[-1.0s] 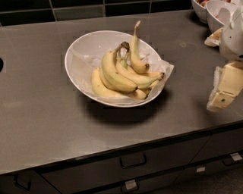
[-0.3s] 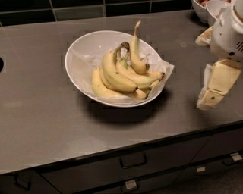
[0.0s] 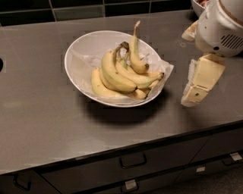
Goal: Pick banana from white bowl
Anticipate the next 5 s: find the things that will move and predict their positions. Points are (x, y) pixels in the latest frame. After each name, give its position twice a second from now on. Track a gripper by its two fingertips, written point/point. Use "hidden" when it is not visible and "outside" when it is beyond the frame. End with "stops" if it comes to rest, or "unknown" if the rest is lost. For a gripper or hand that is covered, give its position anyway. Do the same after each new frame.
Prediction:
robot gripper: (185, 104)/(183, 36) (164, 100)/(170, 30) (157, 99)/(165, 27) (137, 96)/(153, 24) (121, 94)/(140, 26) (110, 94)/(129, 29) (109, 95)/(127, 33) (108, 96)/(126, 37) (107, 98)/(124, 45) (106, 95)/(121, 53) (106, 95)/(120, 58)

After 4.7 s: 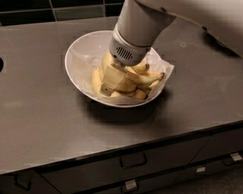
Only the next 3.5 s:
yellow banana: (115, 73) (115, 73) (115, 73) (115, 73) (115, 71) (120, 65) (126, 58) (129, 53)
robot gripper: (105, 94)/(120, 56) (106, 95)/(120, 59) (108, 92)/(120, 63) (112, 88)/(120, 67) (115, 84)/(121, 71) (121, 79)/(127, 63) (127, 73)/(134, 56) (131, 69)/(138, 51)

